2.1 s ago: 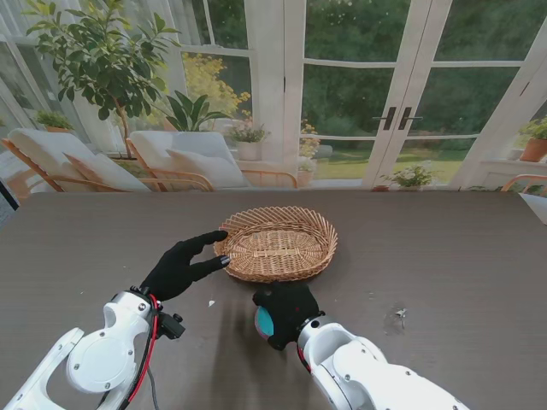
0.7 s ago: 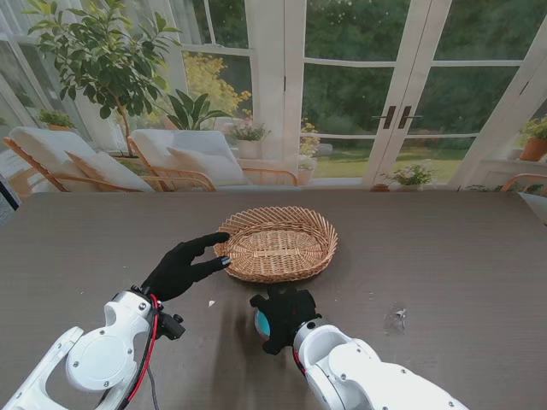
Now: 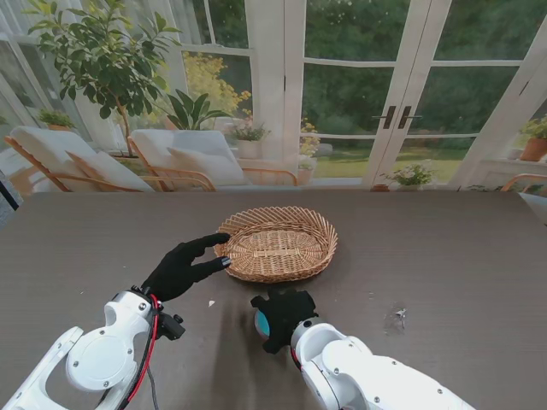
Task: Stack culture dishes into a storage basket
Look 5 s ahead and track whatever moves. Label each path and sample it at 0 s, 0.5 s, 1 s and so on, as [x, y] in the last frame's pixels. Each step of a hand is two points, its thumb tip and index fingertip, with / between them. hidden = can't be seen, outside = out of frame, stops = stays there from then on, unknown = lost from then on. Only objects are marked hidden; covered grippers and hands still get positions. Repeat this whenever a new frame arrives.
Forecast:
stack of culture dishes with teal top: [275, 324] [275, 324] [275, 324] [277, 325] [279, 324] [279, 324] [282, 324] [283, 325] [283, 327] [283, 331] [284, 333]
right hand: [269, 351]/[253, 303] [268, 354]/[252, 307] [268, 353]/[253, 307] [271, 350]/[253, 307] [272, 348]/[254, 306] [273, 348]/[255, 305] [274, 348]/[257, 306] [275, 349]/[258, 306] [275, 352]/[258, 308] [275, 357]/[257, 312] [276, 358]/[257, 314]

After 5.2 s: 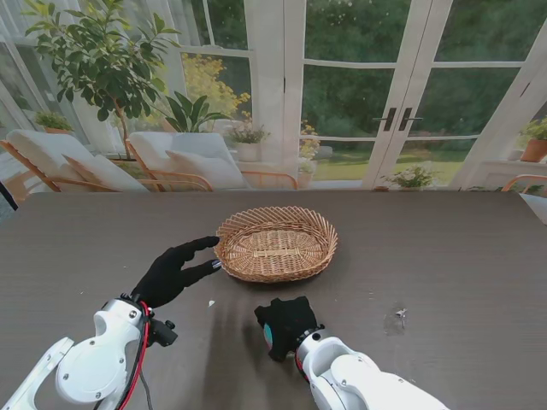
stack of culture dishes with teal top: [284, 334] [279, 323] [271, 299] [264, 272] [259, 254] [258, 240] [262, 234] [262, 237] [262, 240] [262, 244] [261, 245]
left hand: [219, 264]/[218, 240] [218, 264]/[216, 241] [216, 265]/[213, 242] [213, 267]/[209, 245] [214, 267]/[210, 246] [216, 261]/[211, 243] [213, 256]/[206, 237] [213, 256]/[205, 239] [213, 258]/[205, 241] [212, 259]/[204, 243] [210, 262]/[202, 245]
right hand: [276, 359]/[257, 314] [270, 347]/[252, 302] [261, 322]/[244, 280] [251, 293]/[238, 252] [247, 274]/[237, 236] [246, 259]/[237, 222] [250, 252]/[243, 217] [251, 255]/[244, 220] [252, 259]/[243, 225] [252, 263]/[242, 229] [251, 265]/[241, 231]

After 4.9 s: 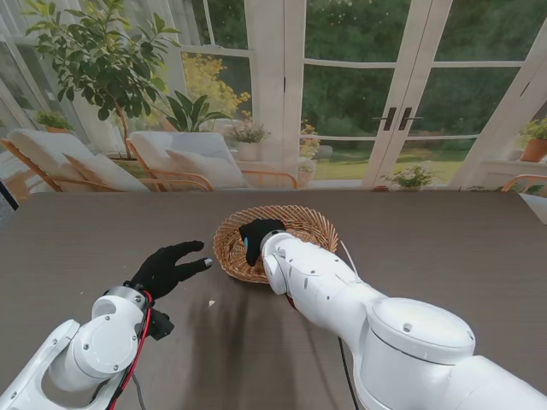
right hand: [251, 265]/[241, 231] [250, 264]/[240, 231] [251, 262]/[240, 230] [251, 262]/[240, 229] [250, 262]/[240, 228] [249, 263]/[239, 227] [247, 261]/[239, 226] [245, 261]/[238, 225] [243, 258]/[238, 221] [243, 240]/[242, 206] [251, 229]/[249, 201]

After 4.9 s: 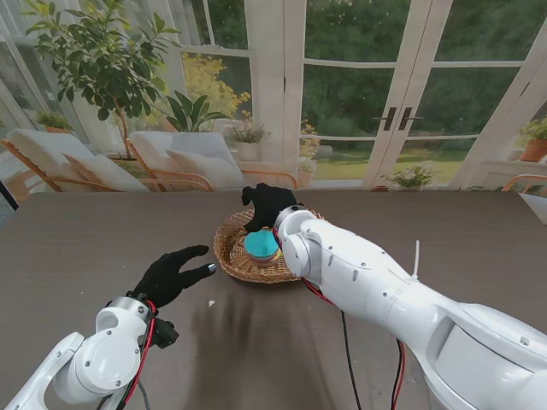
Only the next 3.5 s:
left hand: [215, 267]/[207, 249] [216, 269]/[209, 249] [217, 269]/[211, 248] [220, 268]/[215, 246] [225, 267]/[220, 244] [227, 269]/[223, 244] [230, 271]/[225, 245] [231, 272]/[228, 247]
right hand: [247, 229]/[245, 201] [270, 231]/[266, 202] [288, 239]/[284, 209] [308, 254]/[302, 222] [326, 273]/[317, 238] [334, 290]/[324, 255] [342, 293]/[333, 262] [348, 297]/[340, 268]

